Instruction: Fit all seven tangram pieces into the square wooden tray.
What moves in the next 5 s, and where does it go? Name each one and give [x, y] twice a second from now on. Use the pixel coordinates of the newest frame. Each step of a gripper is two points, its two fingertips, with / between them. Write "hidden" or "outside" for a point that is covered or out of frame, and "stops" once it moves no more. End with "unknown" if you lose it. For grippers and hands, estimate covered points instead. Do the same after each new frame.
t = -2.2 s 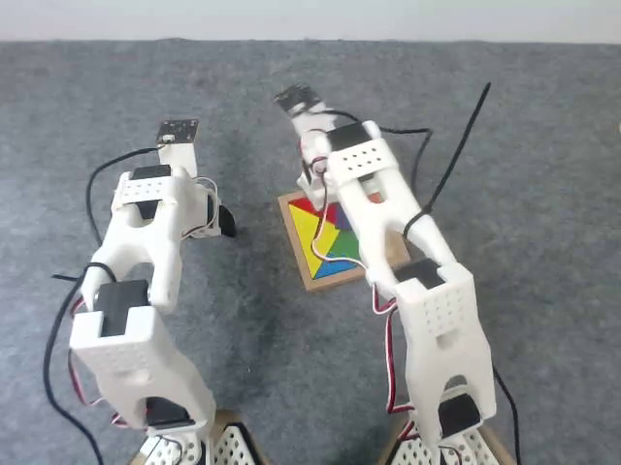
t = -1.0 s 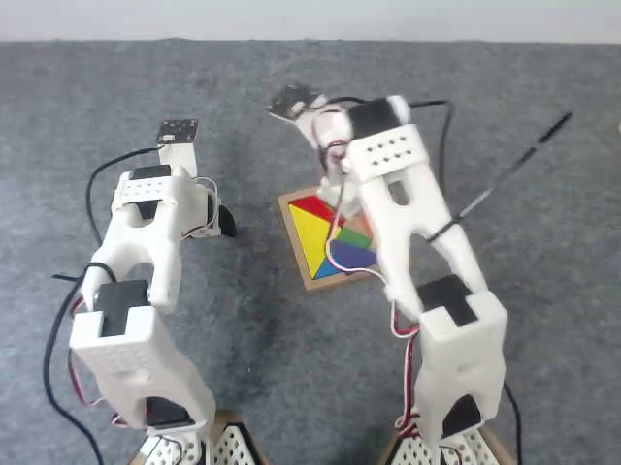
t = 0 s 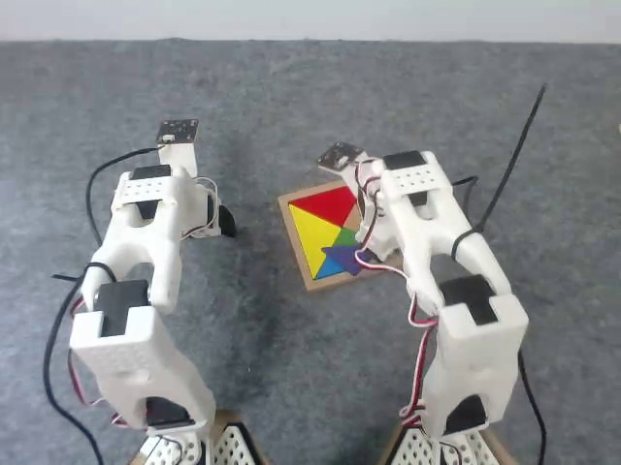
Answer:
purple triangle tangram piece: [350, 256] [352, 253] [350, 252] [355, 251] [362, 250] [368, 249] [365, 244] [360, 237] [358, 235] stops
right gripper: [385, 248]/[392, 244] [382, 215]/[389, 211] [342, 242]/[349, 238] [349, 252]/[356, 248] [370, 255]/[377, 251] [392, 258]/[398, 254] [392, 250]/[399, 246] [388, 239]/[395, 235] [386, 229]/[393, 225] [383, 228]/[390, 224] [377, 220]/[384, 217]

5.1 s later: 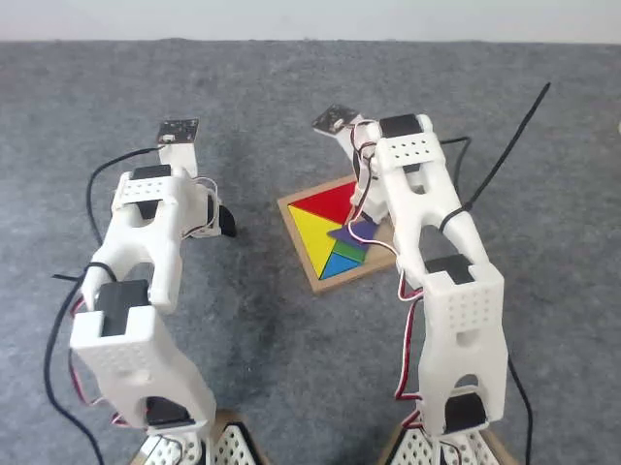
purple triangle tangram piece: [356, 233] [354, 233] [359, 234] [365, 234] [370, 235] [375, 238] [379, 240] stops
left gripper: [180, 232]/[234, 235] [180, 232]/[234, 235] [180, 232]/[234, 235] [180, 232]/[234, 235] [180, 232]/[234, 235] [180, 232]/[234, 235] [180, 232]/[234, 235] [178, 228]/[232, 231] [187, 242]/[243, 248] [197, 260]/[253, 269] [197, 271]/[255, 280]
right gripper: [376, 219]/[382, 215] [343, 204]/[349, 201] [341, 219]/[348, 215] [339, 233]/[346, 229] [341, 243]/[348, 239] [357, 239]/[363, 235] [373, 234]/[379, 230] [388, 222]/[395, 219] [400, 235]/[408, 233] [427, 262]/[435, 259] [444, 274]/[452, 273]

